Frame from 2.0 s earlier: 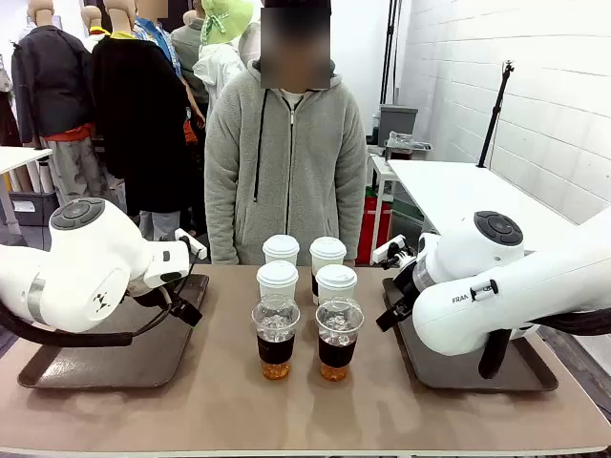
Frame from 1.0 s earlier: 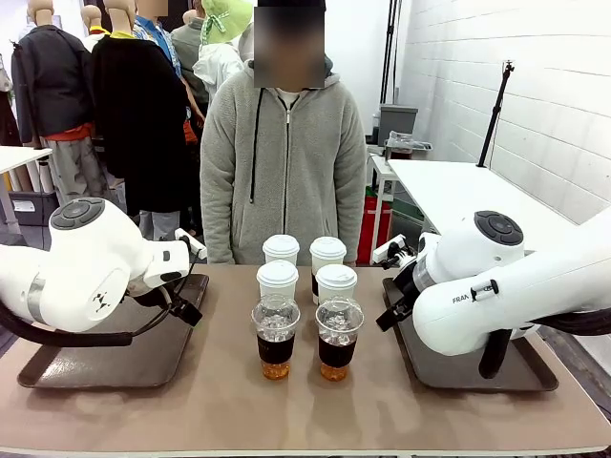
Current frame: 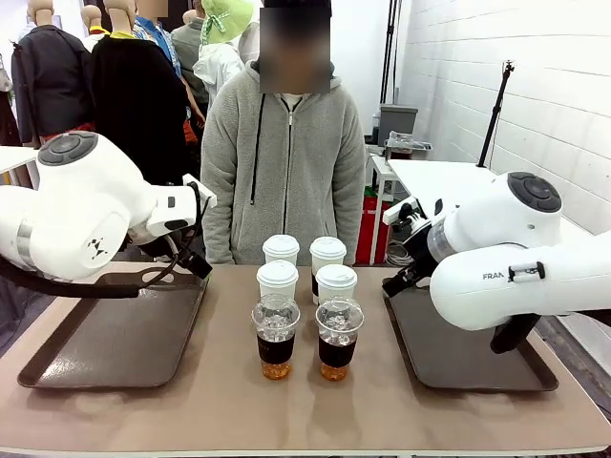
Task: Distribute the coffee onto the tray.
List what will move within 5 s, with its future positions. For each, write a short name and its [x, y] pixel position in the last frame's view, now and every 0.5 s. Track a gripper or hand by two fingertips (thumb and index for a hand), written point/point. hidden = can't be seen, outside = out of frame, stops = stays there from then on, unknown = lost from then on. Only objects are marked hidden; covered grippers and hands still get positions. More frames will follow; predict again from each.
white paper cup with black sleeve: [335, 302] [335, 302] [335, 302] [335, 302] [335, 302] [335, 302] [335, 302] [335, 302] [333, 278] [328, 218] [309, 188]
hand on the left: outside outside outside outside outside outside outside [244, 267]/[238, 276] [255, 244]/[244, 256] [280, 188]/[259, 205] [292, 163]/[280, 184]
hand on the right: outside outside [347, 270]/[351, 278] [347, 270]/[352, 277] [353, 268]/[359, 275] [361, 265]/[371, 272] [355, 273]/[365, 284] [348, 282]/[359, 297] [345, 261]/[350, 279] [343, 201]/[335, 221] [325, 171]/[310, 191]
robot's left gripper: [207, 277]/[178, 256] [204, 273]/[177, 250] [206, 269]/[186, 245] [198, 267]/[186, 247] stops
robot's right gripper: [416, 271]/[386, 290] [414, 262]/[384, 281] [415, 244]/[389, 263] [422, 243]/[398, 260] stops

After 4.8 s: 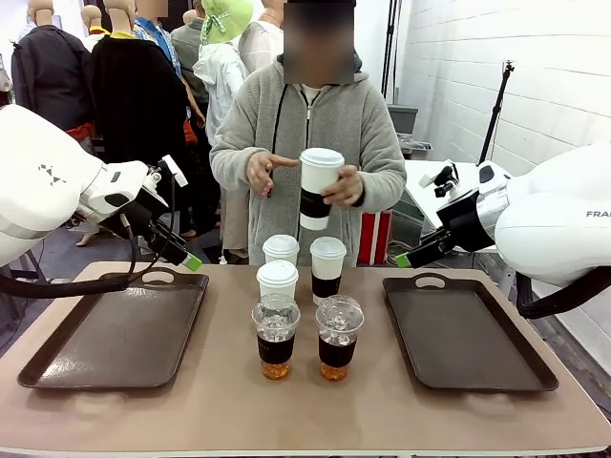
white paper cup with black sleeve: [319, 188] [294, 187] [247, 188] [190, 226] [133, 264] [97, 289] stops
hand on the left: [299, 162]/[271, 184] [281, 165]/[293, 183] [235, 161]/[242, 181] [187, 199]/[171, 212] [139, 237]/[100, 243] [111, 262]/[58, 265] [161, 252]/[125, 258] [250, 246]/[240, 253] [261, 261]/[253, 266] [260, 263]/[251, 268] [256, 266]/[248, 273]
hand on the right: [336, 172]/[321, 192] [309, 170]/[294, 191] [321, 174]/[329, 185] [338, 206]/[345, 216] [356, 239]/[361, 248] [367, 259]/[371, 267] [366, 261]/[372, 268] [370, 267]/[375, 273] outside outside outside
robot's right gripper: [422, 243]/[399, 261] [422, 243]/[399, 261] [415, 230]/[392, 246] [402, 210]/[380, 222] [381, 221]/[365, 232] [375, 240]/[367, 257] [387, 248]/[383, 266] [389, 246]/[385, 265] [390, 254]/[388, 273] [387, 277]/[388, 298] [380, 308]/[387, 333]

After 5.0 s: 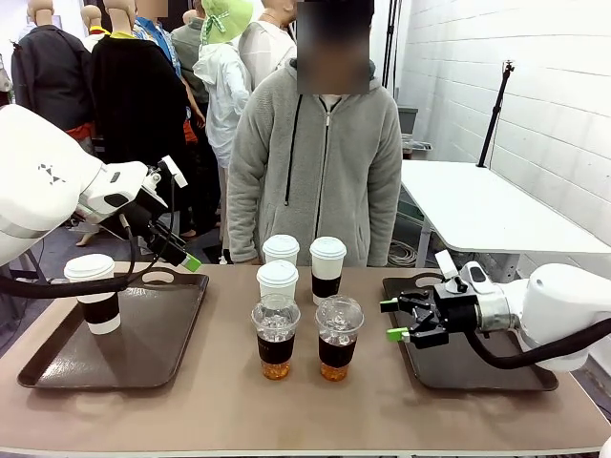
white paper cup with black sleeve: [278, 297] [278, 297] [278, 297] [278, 297] [278, 297] [278, 297] [276, 294] [276, 264] [273, 231] [272, 214] [243, 214]
hand on the left: [256, 266]/[248, 273] [250, 270]/[243, 277] [249, 270]/[241, 277] [248, 270]/[241, 277] [248, 268]/[241, 276] [248, 266]/[242, 274] [248, 262]/[240, 270] [245, 222]/[232, 234] [253, 197]/[255, 216] [258, 181]/[270, 205] [226, 177]/[239, 202]
hand on the right: outside outside [351, 224]/[354, 238] [326, 221]/[330, 232] [298, 248]/[292, 262] [288, 264]/[272, 281] [287, 261]/[271, 277] [287, 232]/[274, 242] [287, 196]/[272, 201] [290, 178]/[274, 178] [321, 168]/[316, 175]
robot's right gripper: [380, 308]/[387, 333] [382, 310]/[387, 335] [382, 312]/[388, 337] [373, 313]/[379, 337] [365, 317]/[369, 340] [358, 319]/[362, 344] [354, 322]/[358, 347] [351, 325]/[356, 350] [349, 327]/[356, 353] [342, 331]/[350, 358] [334, 331]/[342, 358]

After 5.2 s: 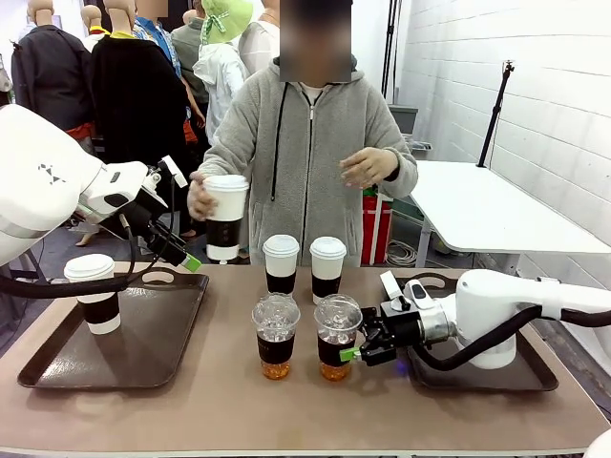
white paper cup with black sleeve: [224, 217] [168, 263] [153, 290] [152, 295] stops
clear iced coffee cup: [337, 337] [333, 335] [343, 325] [393, 284] [415, 273] [419, 275] [435, 269] [436, 269] [437, 269] [434, 271] [432, 273]
hand on the left: [204, 177]/[217, 203] [167, 235]/[148, 257] [158, 256]/[124, 258] [170, 262]/[133, 265] [206, 262]/[191, 266] [262, 256]/[255, 264] [260, 268]/[253, 275] [257, 269]/[250, 276] [254, 270]/[246, 277] [249, 270]/[242, 277] [244, 270]/[238, 277]
hand on the right: [341, 163]/[343, 176] [355, 238]/[364, 246] [365, 262]/[370, 269] [366, 264]/[370, 270] [368, 265]/[372, 272] [375, 269]/[380, 277] outside outside [366, 270]/[371, 276] [358, 267]/[366, 273] [349, 264]/[360, 270]
robot's right gripper: [332, 329]/[340, 355] [329, 332]/[334, 349] [340, 320]/[345, 337] [393, 278]/[396, 295] [412, 271]/[414, 287] [412, 273]/[414, 288] [434, 267]/[432, 281] [437, 265]/[434, 277] [437, 269]/[435, 280] [437, 271]/[435, 282] [432, 272]/[429, 284]

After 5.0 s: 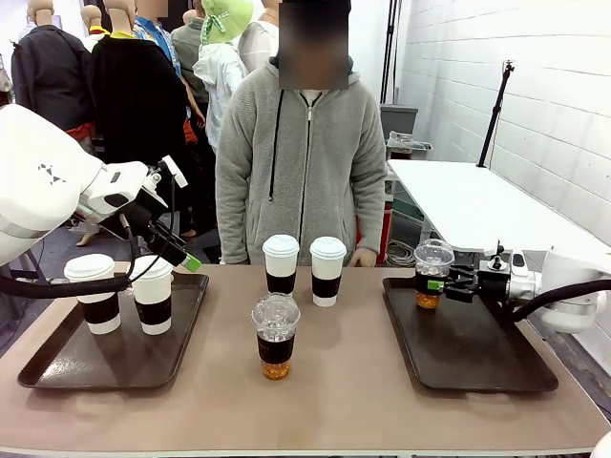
white paper cup with black sleeve: [327, 271] [327, 271] [327, 271] [334, 251] [333, 219] [321, 200] [283, 187] [209, 202] [145, 239] [121, 261] [120, 263]
hand on the left: [244, 270]/[238, 277] [245, 269]/[238, 277] [245, 268]/[238, 276] [256, 248]/[248, 258] [280, 210]/[277, 225] [298, 183]/[309, 199] [269, 169]/[284, 183] [204, 182]/[199, 193] [149, 217]/[124, 224] [135, 240]/[106, 240] [139, 246]/[120, 244]
hand on the right: [349, 264]/[360, 270] [341, 256]/[346, 273] [336, 259]/[334, 281] [344, 241]/[337, 263] [346, 211]/[336, 230] [336, 191]/[324, 210] [329, 201]/[330, 217] [345, 244]/[353, 253] [360, 267]/[366, 274] stops
robot's right gripper: [432, 272]/[429, 284] [432, 274]/[428, 285] [433, 274]/[430, 286] [441, 276]/[436, 288] [453, 284]/[448, 296] [456, 286]/[450, 298] [456, 286]/[450, 298] [456, 286]/[450, 298] [458, 285]/[453, 298] [476, 275]/[468, 287] [481, 274]/[472, 287]

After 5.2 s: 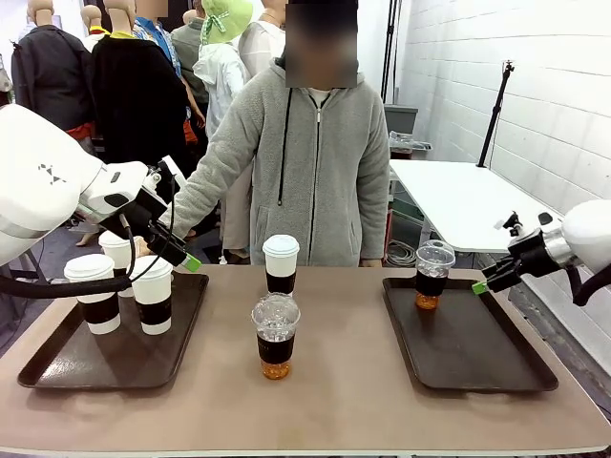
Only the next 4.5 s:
hand on the left: [139, 247]/[126, 245] [178, 252]/[166, 260] [260, 260]/[240, 264] [258, 268]/[249, 275] [256, 270]/[248, 277] [255, 269]/[247, 276] [254, 267]/[246, 275] [260, 256]/[249, 273] [269, 242]/[254, 271] [269, 246]/[257, 276]
hand on the right: [363, 268]/[368, 276] [371, 268]/[376, 276] [376, 270]/[381, 277] [376, 270]/[381, 277] outside outside [363, 269]/[368, 276] stops
robot's right gripper: [485, 277]/[476, 290] [506, 283]/[496, 301] [501, 287]/[500, 311] [465, 303]/[473, 329] [438, 303]/[451, 327] [439, 302]/[451, 326] [431, 307]/[445, 331] [399, 311]/[412, 335] [371, 297]/[378, 325] [358, 305]/[367, 335]

